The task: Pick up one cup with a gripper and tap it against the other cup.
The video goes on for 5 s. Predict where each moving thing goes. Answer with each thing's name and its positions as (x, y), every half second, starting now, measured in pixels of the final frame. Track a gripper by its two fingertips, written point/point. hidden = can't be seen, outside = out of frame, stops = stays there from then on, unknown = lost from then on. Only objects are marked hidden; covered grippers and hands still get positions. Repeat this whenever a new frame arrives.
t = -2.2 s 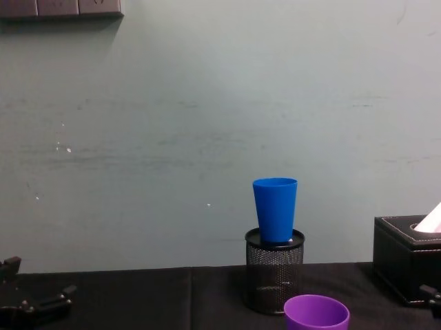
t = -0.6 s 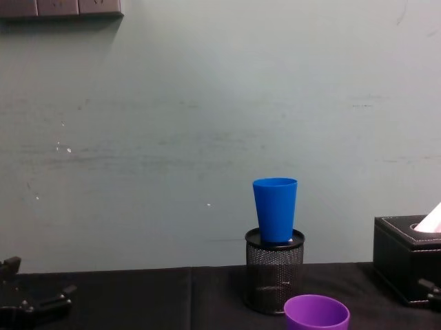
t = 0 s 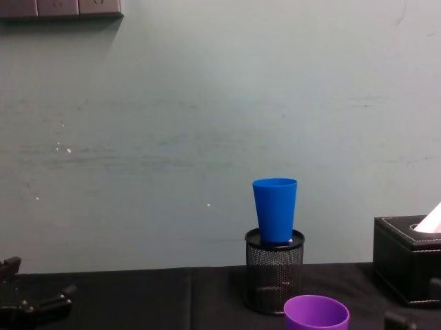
purple cup: (316, 318) (316, 318) (316, 318) (317, 318) (317, 318) (317, 318) (318, 317) (317, 280) (314, 236) (319, 230) (318, 230)
right gripper: (388, 320)/(433, 286) (338, 329)/(378, 321) (310, 329)/(350, 312) (294, 329)/(335, 307) (287, 329)/(329, 303) (283, 329)/(324, 304) (284, 329)/(322, 306) (283, 280)/(322, 260) (281, 219)/(322, 202) (286, 211)/(328, 196) (285, 212)/(327, 197)

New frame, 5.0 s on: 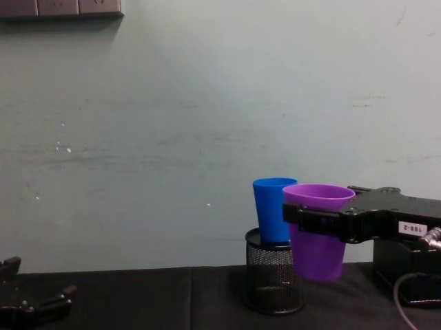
purple cup: (318, 230) (318, 230) (318, 230) (318, 230) (318, 230) (318, 230) (318, 230) (317, 233) (307, 240) (294, 231) (292, 228)
right gripper: (285, 212)/(327, 197) (285, 212)/(327, 197) (285, 212)/(327, 197) (285, 212)/(327, 197) (285, 212)/(327, 197) (285, 212)/(327, 197) (285, 212)/(327, 197) (284, 214)/(325, 199) (275, 222)/(315, 208) (266, 216)/(303, 202) (264, 213)/(300, 201)

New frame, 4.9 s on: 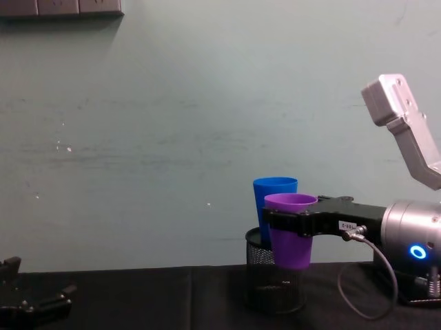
purple cup: (291, 230) (293, 220) (290, 214) (289, 213) (289, 212) (289, 212) (289, 212) (289, 212) (289, 212) (291, 213) (302, 245)
right gripper: (264, 215)/(300, 203) (265, 205)/(300, 195) (263, 199)/(297, 190) (263, 197)/(296, 189) (262, 198)/(296, 189) (262, 198)/(296, 189) (262, 198)/(296, 189) (262, 198)/(296, 189) (262, 198)/(296, 189) (263, 197)/(299, 188) (271, 228)/(310, 216)

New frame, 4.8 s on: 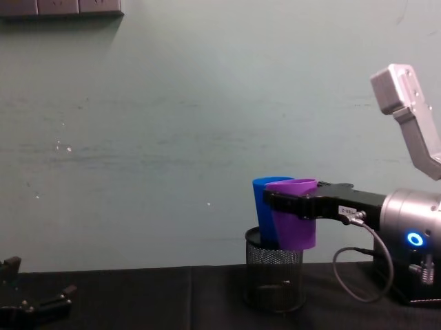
purple cup: (294, 213) (314, 292) (309, 296) (316, 311) (315, 316) (317, 320) stops
right gripper: (265, 196)/(302, 187) (280, 277)/(321, 258) (276, 283)/(318, 263) (284, 315)/(324, 291) (283, 322)/(322, 300) (282, 325)/(322, 298) (278, 303)/(321, 277) (307, 285)/(355, 264) (344, 270)/(399, 255) (359, 263)/(416, 251) (359, 262)/(417, 250)

